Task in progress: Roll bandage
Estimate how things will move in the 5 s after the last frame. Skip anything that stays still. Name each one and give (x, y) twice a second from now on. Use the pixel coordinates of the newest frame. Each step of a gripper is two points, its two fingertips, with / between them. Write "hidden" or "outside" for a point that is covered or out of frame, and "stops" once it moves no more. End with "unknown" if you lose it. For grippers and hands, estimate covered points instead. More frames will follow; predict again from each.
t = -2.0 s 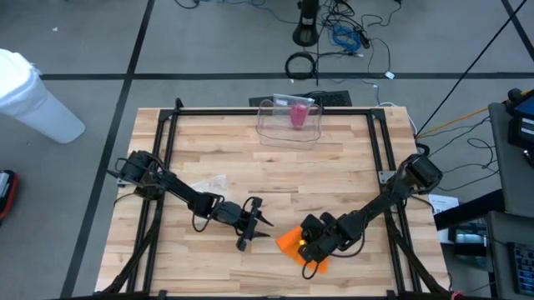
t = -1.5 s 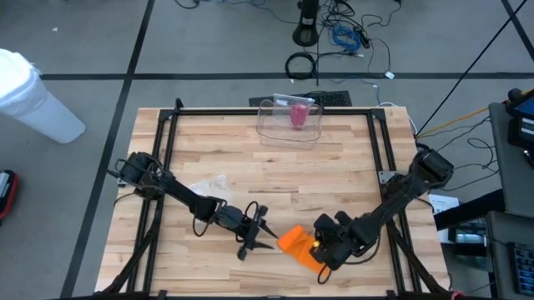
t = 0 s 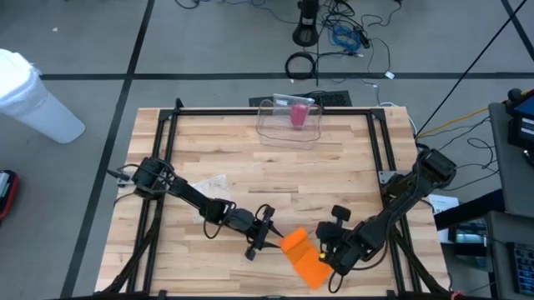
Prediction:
orange bandage: (305, 257) (305, 258) (304, 258) (301, 256) (299, 254) (297, 252) (294, 252) stops
robot's left gripper: (283, 238)/(278, 248) (281, 239)/(276, 248) (279, 236)/(275, 245) (279, 236)/(275, 245) (279, 240)/(275, 249) (280, 232)/(277, 241) (280, 218)/(279, 227) stops
robot's right gripper: (317, 230)/(317, 230) (314, 229)/(317, 222) (306, 236)/(308, 230) (298, 237)/(302, 231) (296, 233)/(300, 228) (296, 232)/(300, 227) (296, 238)/(299, 233) (303, 253)/(306, 247) (319, 236)/(321, 230) (315, 234)/(318, 228) (307, 236)/(310, 230)

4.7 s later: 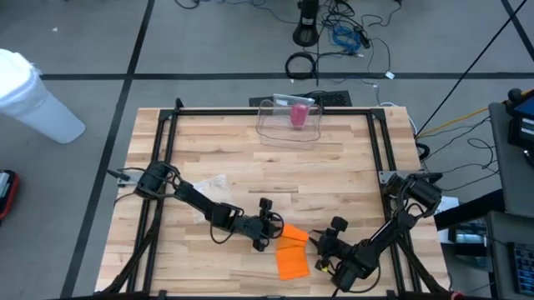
orange bandage: (292, 252) (290, 252) (289, 252) (292, 228) (295, 202) (287, 205) (270, 204) (264, 200) (266, 195) (268, 190) (267, 188)
robot's left gripper: (281, 221)/(280, 227) (281, 221)/(280, 228) (281, 221)/(280, 228) (275, 208)/(275, 216) (264, 195)/(263, 204) (265, 200)/(262, 208) (260, 213)/(256, 221) (257, 195)/(253, 203) (251, 189)/(248, 198) (256, 190)/(253, 198) (262, 185)/(260, 193)
robot's right gripper: (310, 236)/(313, 230) (303, 240)/(305, 233) (297, 234)/(299, 229) (300, 216)/(300, 215) (312, 194)/(312, 193) (292, 203)/(293, 202) (274, 191)/(274, 191) (280, 190)/(280, 190) (281, 187)/(281, 187) (278, 176)/(278, 176) (276, 177)/(276, 176)

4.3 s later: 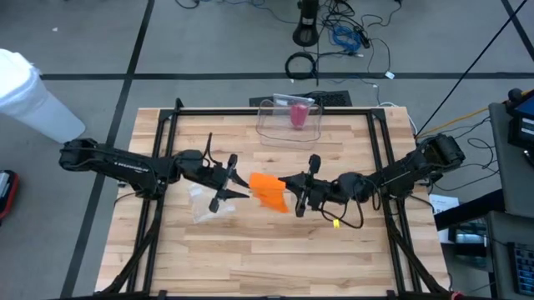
orange bandage: (268, 192) (267, 189) (266, 186) (268, 184) (269, 182) (270, 182) (271, 178) (271, 179) (267, 196) (265, 205) (265, 207)
robot's left gripper: (252, 189)/(249, 197) (261, 187)/(259, 195) (261, 199)/(261, 200) (256, 205)/(256, 205) (260, 193)/(260, 193) (260, 197)/(259, 199) (257, 188)/(257, 191) (256, 190)/(256, 192) (253, 212)/(253, 212) (252, 214)/(252, 214) (254, 204)/(254, 204)
robot's right gripper: (278, 180)/(278, 180) (277, 179)/(277, 179) (277, 172)/(278, 172) (281, 170)/(281, 170) (284, 174)/(284, 173) (285, 172)/(285, 172) (286, 173)/(287, 172) (286, 171)/(286, 171) (282, 173)/(282, 173) (276, 191)/(276, 191) (274, 201)/(274, 201)

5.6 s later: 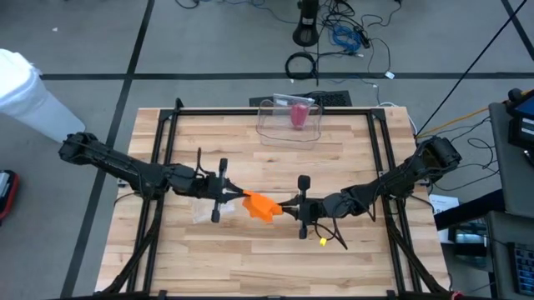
orange bandage: (262, 206) (261, 208) (261, 219) (261, 231) (261, 231) (262, 231) (263, 230) (263, 230) (267, 227) (267, 206) (268, 211)
robot's left gripper: (250, 194)/(250, 195) (249, 193)/(249, 195) (251, 181)/(251, 190) (246, 205)/(243, 215) (250, 213)/(247, 221) (251, 216)/(249, 222) (251, 217)/(251, 217) (252, 216)/(251, 218) (252, 217)/(248, 225) (255, 207)/(250, 223) (256, 195)/(253, 212)
robot's right gripper: (275, 206)/(275, 206) (276, 209)/(276, 209) (277, 218)/(277, 217) (277, 221)/(277, 220) (277, 221)/(277, 220) (277, 220)/(277, 220) (277, 220)/(277, 220) (277, 220)/(277, 220) (277, 215)/(277, 214) (277, 198)/(277, 198) (288, 207)/(288, 207)

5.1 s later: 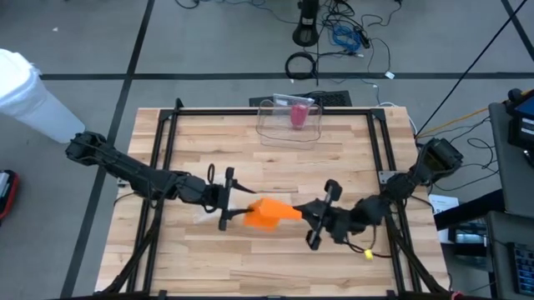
orange bandage: (269, 213) (280, 193) (277, 196) (275, 198) (275, 200) stops
robot's left gripper: (256, 194)/(254, 211) (260, 196)/(258, 210) (259, 192)/(259, 203) (263, 188)/(263, 198) (264, 184)/(265, 195) (264, 186)/(265, 196) (264, 195)/(264, 195) (264, 201)/(264, 201) (264, 187)/(264, 196) (265, 193)/(265, 202) (265, 197)/(265, 199)
robot's right gripper: (293, 208)/(293, 208) (295, 192)/(295, 192) (293, 192)/(293, 192) (291, 191)/(291, 190) (286, 197)/(286, 196) stops

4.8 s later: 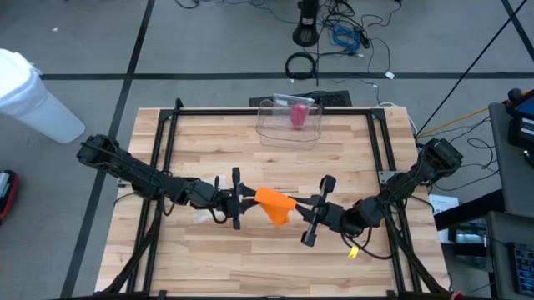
orange bandage: (275, 204) (278, 201) (287, 176) (281, 184) (276, 195) (270, 220) (261, 238) (256, 232) (258, 219) (263, 222) (268, 225)
robot's left gripper: (265, 195)/(265, 200) (265, 198)/(265, 199) (263, 208)/(263, 208) (255, 232)/(255, 232) (246, 249)/(246, 249) (242, 262)/(242, 262) (236, 256)/(236, 256) (238, 210)/(238, 210) (230, 182)/(230, 182) (242, 162)/(242, 162) (243, 173)/(243, 173)
robot's right gripper: (288, 198)/(288, 198) (291, 194)/(291, 194) (308, 154)/(309, 154) (308, 144)/(308, 144) (304, 152)/(304, 152) (295, 180)/(295, 180) (285, 210)/(285, 210) (278, 230)/(278, 230) (280, 235)/(280, 235) (282, 254)/(282, 253) (289, 260)/(289, 260)

